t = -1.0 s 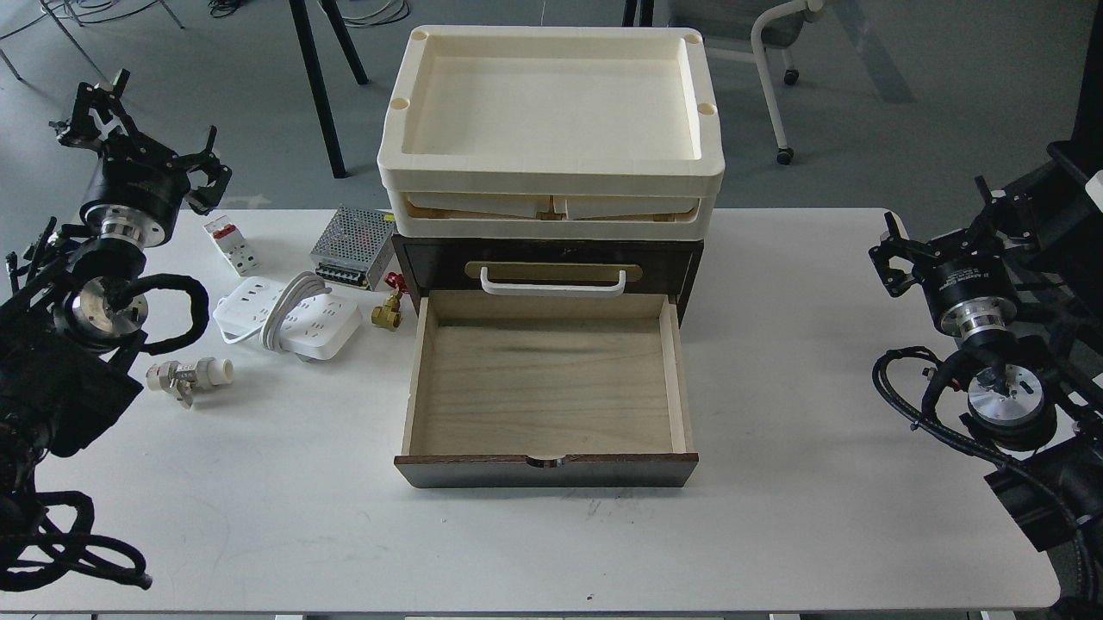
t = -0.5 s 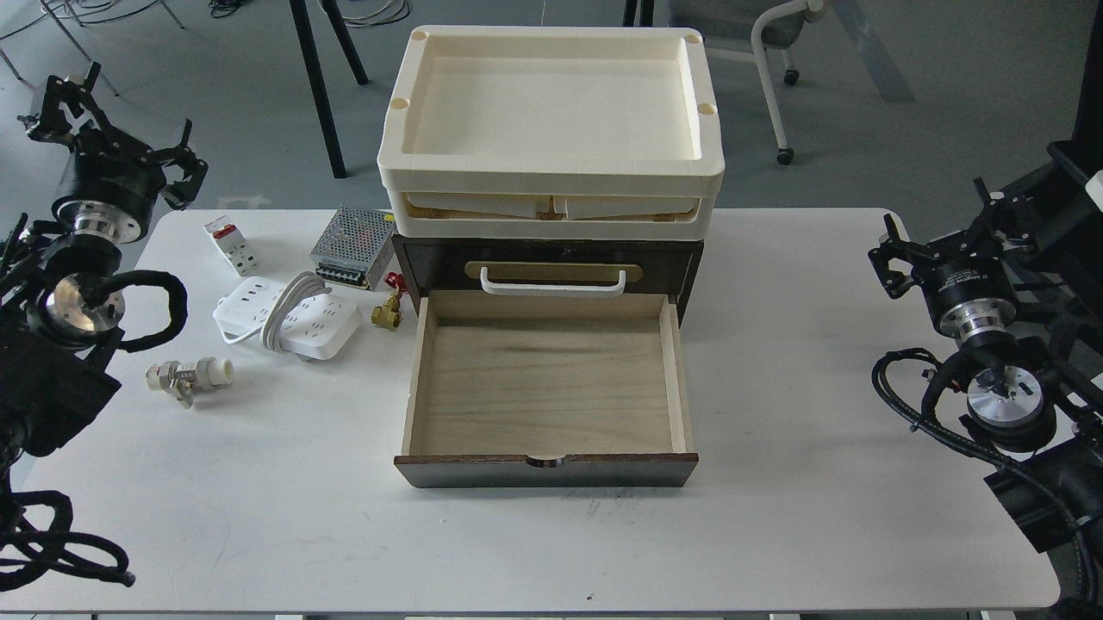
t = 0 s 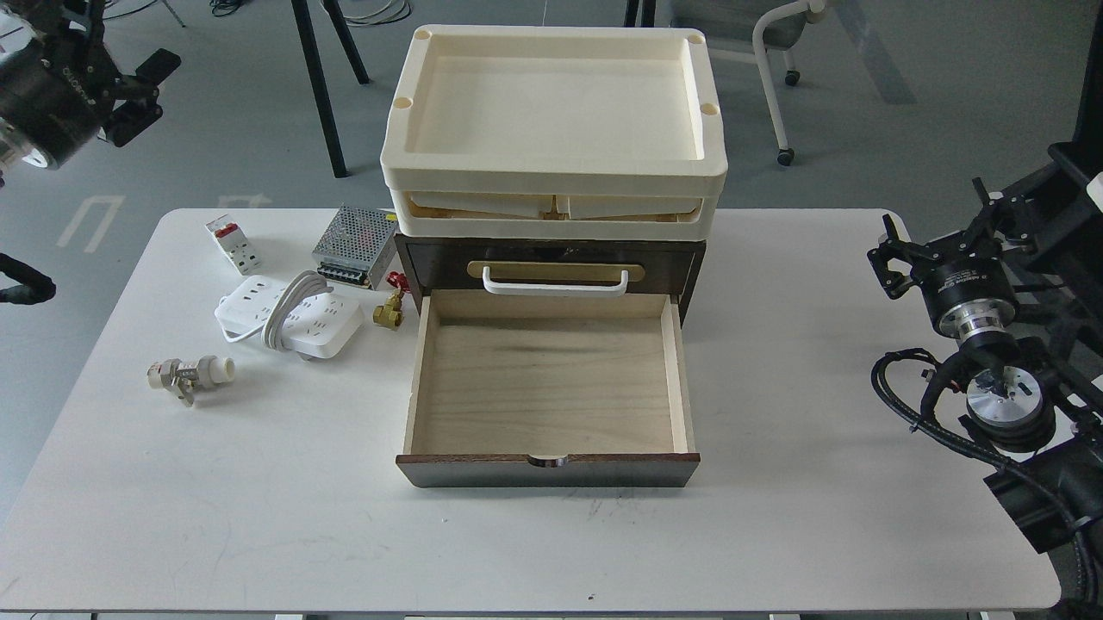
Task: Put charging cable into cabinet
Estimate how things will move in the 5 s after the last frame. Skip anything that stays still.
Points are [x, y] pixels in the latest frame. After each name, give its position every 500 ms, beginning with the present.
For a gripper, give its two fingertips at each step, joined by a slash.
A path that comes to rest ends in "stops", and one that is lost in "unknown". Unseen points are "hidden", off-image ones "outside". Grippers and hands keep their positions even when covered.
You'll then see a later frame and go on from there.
white power strip with coiled cable: [288, 317] [288, 317] [288, 317] [288, 317] [295, 306] [277, 250] [333, 260] [481, 335] [628, 409] [607, 417] [564, 377]
robot's left gripper: outside/[186, 77] [245, 140]/[191, 146] [289, 295]/[237, 282] [303, 311]/[283, 305] [299, 301]/[299, 300] [264, 235]/[263, 235] [66, 67]/[62, 66] outside [646, 328]/[644, 324] [591, 385]/[588, 381] [568, 366]/[565, 363]

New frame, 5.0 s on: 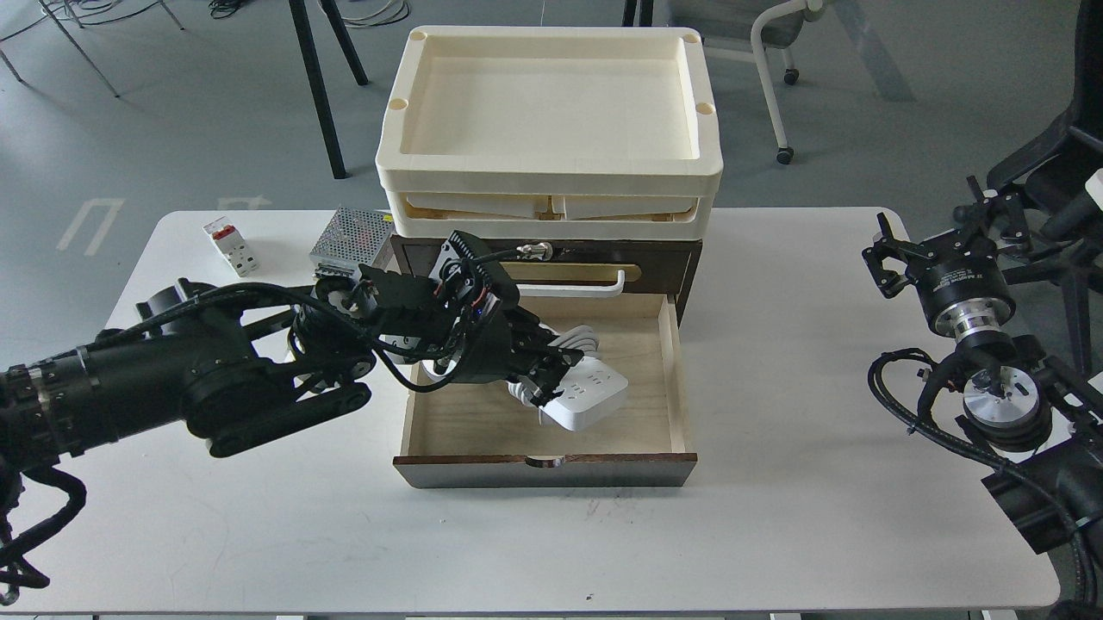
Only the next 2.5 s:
white power strip with coiled cable: [562, 375] [549, 381] [545, 393] stops
robot's left gripper: [567, 365]/[564, 361] [563, 370]/[538, 340] [650, 325]/[604, 284] outside outside/[237, 16] [74, 163]/[163, 192]

